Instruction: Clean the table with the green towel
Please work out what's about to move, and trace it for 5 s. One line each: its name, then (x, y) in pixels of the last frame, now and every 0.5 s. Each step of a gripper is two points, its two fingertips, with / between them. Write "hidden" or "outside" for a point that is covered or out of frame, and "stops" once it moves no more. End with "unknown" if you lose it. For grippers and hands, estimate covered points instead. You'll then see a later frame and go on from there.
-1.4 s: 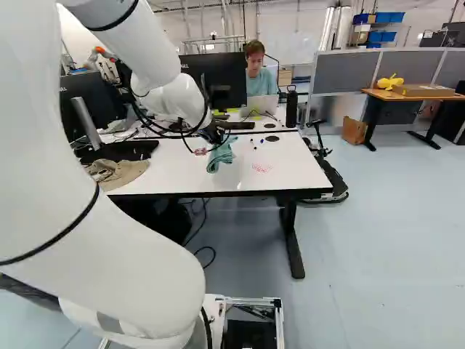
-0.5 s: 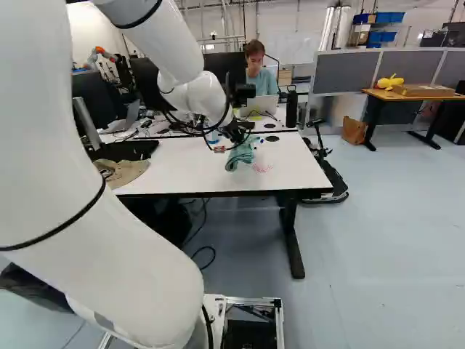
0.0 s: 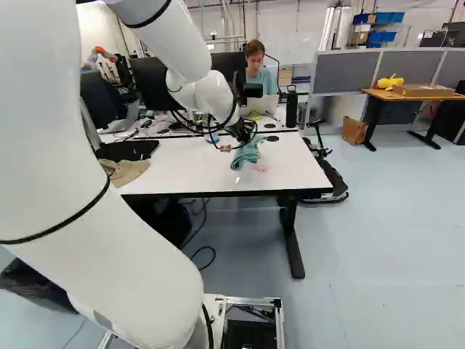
green towel: (246, 153) (247, 159) (247, 165) (247, 169) (246, 169) (246, 169) (251, 169) (262, 168) (264, 171) (255, 173) (246, 171)
robot's right gripper: (248, 143)/(251, 144) (248, 150)/(251, 150) (248, 157)/(251, 158) (249, 162)/(251, 163) (247, 166)/(250, 166) (246, 169)/(249, 169) (256, 167)/(258, 167) (267, 166)/(269, 166) (270, 169)/(272, 170) (259, 171)/(262, 172) (249, 169)/(251, 169)

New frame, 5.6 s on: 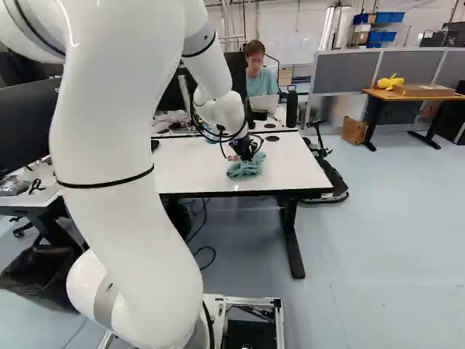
green towel: (246, 166) (256, 165) (265, 166) (266, 170) (264, 174) (259, 173) (252, 171) (246, 170) (240, 174) (237, 177) (235, 176)
robot's right gripper: (250, 163)/(253, 164) (261, 163)/(263, 164) (272, 164)/(274, 164) (274, 169)/(276, 170) (269, 174)/(272, 174) (268, 170)/(271, 170) (258, 162)/(261, 163) (247, 162)/(249, 163) (237, 167)/(240, 167) stops

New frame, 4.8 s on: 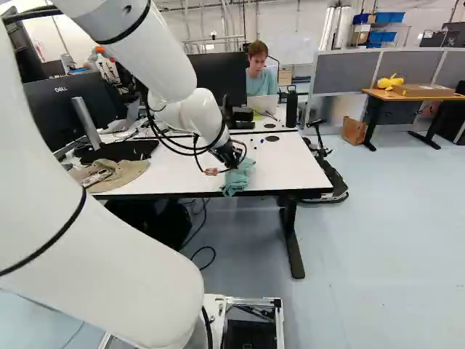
green towel: (237, 177) (233, 174) (220, 164) (209, 162) (201, 162) (205, 170) stops
robot's right gripper: (237, 169)/(239, 170) (234, 165)/(236, 165) (222, 155)/(224, 155) (210, 154)/(213, 154) (201, 153)/(204, 153) (195, 153)/(209, 153) (185, 149)/(217, 149) (183, 146)/(215, 146) (179, 149)/(212, 148) (179, 150)/(212, 149) (182, 152)/(215, 151)

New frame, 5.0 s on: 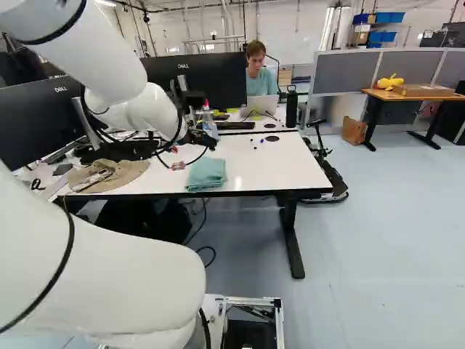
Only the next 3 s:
robot's right gripper: (182, 152)/(215, 151) (187, 155)/(219, 154) (192, 159)/(224, 158) (196, 163)/(227, 162) (198, 165)/(229, 165) stops

